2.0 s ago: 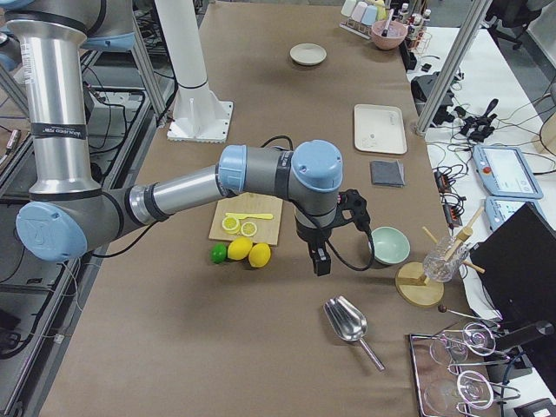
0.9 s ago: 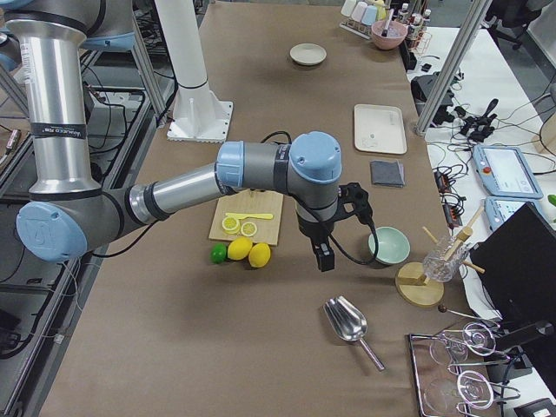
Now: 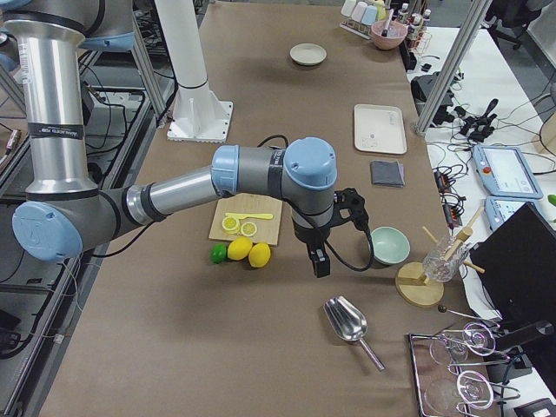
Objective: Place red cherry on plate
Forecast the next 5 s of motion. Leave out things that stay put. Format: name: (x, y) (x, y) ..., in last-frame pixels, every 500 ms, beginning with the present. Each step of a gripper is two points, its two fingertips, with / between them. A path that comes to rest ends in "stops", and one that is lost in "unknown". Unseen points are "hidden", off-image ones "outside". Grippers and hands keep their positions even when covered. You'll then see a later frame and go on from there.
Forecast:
robot's left gripper: (301, 1)/(301, 0) (305, 11)/(305, 11) (308, 23)/(308, 25) (311, 31)/(311, 35) (310, 45)/(310, 48) (307, 47)/(307, 50) (298, 45)/(298, 47) (296, 46)/(295, 48) (297, 48)/(296, 49) stops
robot's right gripper: (308, 240)/(319, 272) (304, 243)/(314, 276) (304, 245)/(313, 279) stops

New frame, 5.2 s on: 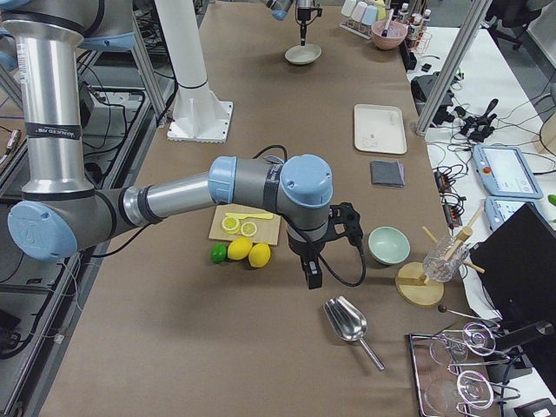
cream round plate: (303, 54) (309, 54) (315, 54) (311, 70) (305, 92) (297, 108) (291, 115) stops
robot's left gripper: (299, 50)/(299, 50) (302, 46)/(302, 46) (307, 47)/(307, 47) (309, 65)/(309, 65) (304, 83)/(304, 84) (291, 98)/(291, 98) (286, 104)/(286, 104) (289, 105)/(289, 106) (297, 97)/(297, 102) (298, 84)/(302, 88) (298, 84)/(303, 86)
robot's right gripper: (303, 249)/(312, 283) (304, 247)/(313, 281) (306, 245)/(316, 279) (313, 242)/(323, 275) (315, 240)/(327, 273) (317, 240)/(328, 273) stops

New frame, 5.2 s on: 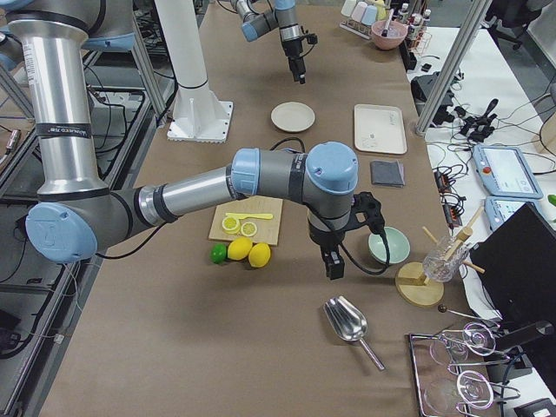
robot's left gripper: (295, 85)/(300, 87) (288, 86)/(297, 87) (288, 86)/(294, 86) (304, 51)/(309, 52) (310, 35)/(313, 36) (315, 22)/(316, 23) (320, 18)/(321, 20) (322, 16)/(323, 19) stops
robot's right gripper: (320, 241)/(331, 274) (317, 243)/(328, 276) (315, 246)/(325, 280) (319, 240)/(330, 274) (309, 245)/(318, 280) (298, 241)/(306, 275) (299, 200)/(304, 229) (288, 161)/(291, 185) (279, 148)/(281, 168) (261, 158)/(262, 174) (257, 175)/(257, 192)

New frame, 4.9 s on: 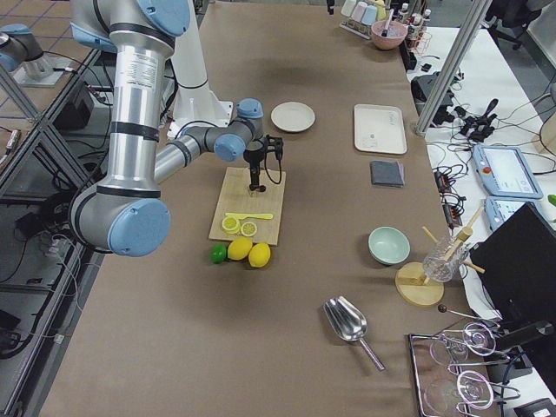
pair of dark red cherries: (257, 188) (257, 188) (257, 188) (256, 187) (259, 182) (268, 157) (279, 124) (286, 103) (287, 101) (288, 99) (291, 108)
robot's right gripper: (257, 171)/(257, 188) (256, 180)/(255, 198) (254, 183)/(254, 198) (254, 188)/(254, 192) (255, 179)/(255, 183) (260, 158)/(260, 162) (275, 118)/(274, 122) (285, 91)/(284, 94) (280, 83)/(280, 85) (285, 93)/(284, 95) (292, 107)/(292, 109)

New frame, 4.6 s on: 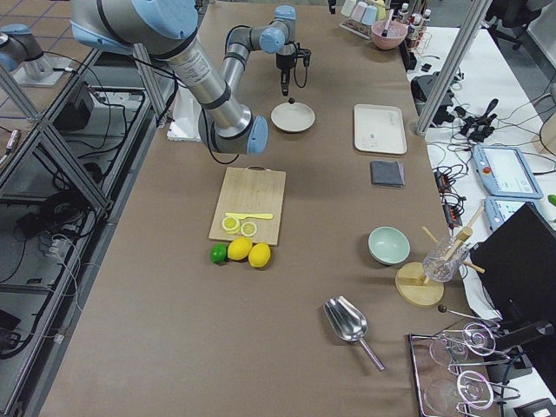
pair of dark red cherries: (288, 98) (292, 110) (294, 119) (292, 120) (291, 121) (291, 121) (291, 121) hidden hidden hidden (291, 121)
robot's left gripper: (327, 16)/(328, 19) (326, 16)/(328, 18) (326, 15)/(328, 17) (326, 15)/(328, 17) (326, 16)/(327, 18) (322, 22)/(322, 24) (317, 21)/(317, 23) (315, 20)/(314, 21) (315, 21)/(313, 23) (312, 21)/(312, 23) (308, 15)/(308, 17)
robot's right gripper: (286, 95)/(286, 97) (292, 110)/(292, 112) (290, 117)/(290, 120) (289, 111)/(288, 120) (298, 97)/(297, 110) (311, 123)/(314, 140) (318, 177)/(327, 199) (304, 210)/(314, 236) (294, 208)/(303, 236) (292, 210)/(297, 240) (286, 231)/(294, 261)

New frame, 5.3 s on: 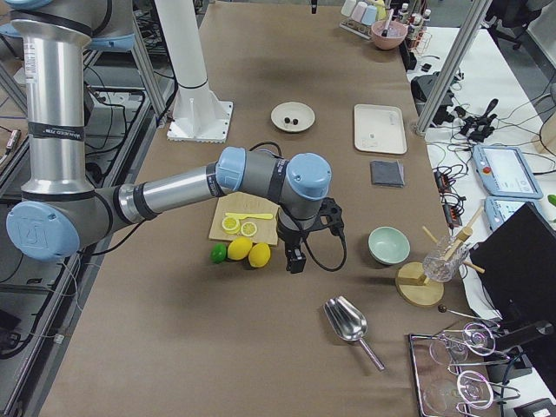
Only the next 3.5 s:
robot's left gripper: (310, 16)/(309, 18) (316, 18)/(316, 22) (321, 22)/(321, 26) (321, 21)/(322, 26) (322, 18)/(322, 23) (319, 9)/(321, 14) stops
robot's right gripper: (282, 238)/(290, 268) (280, 245)/(288, 276) (287, 260)/(294, 292) (287, 279)/(295, 312) (295, 302)/(303, 336) stops

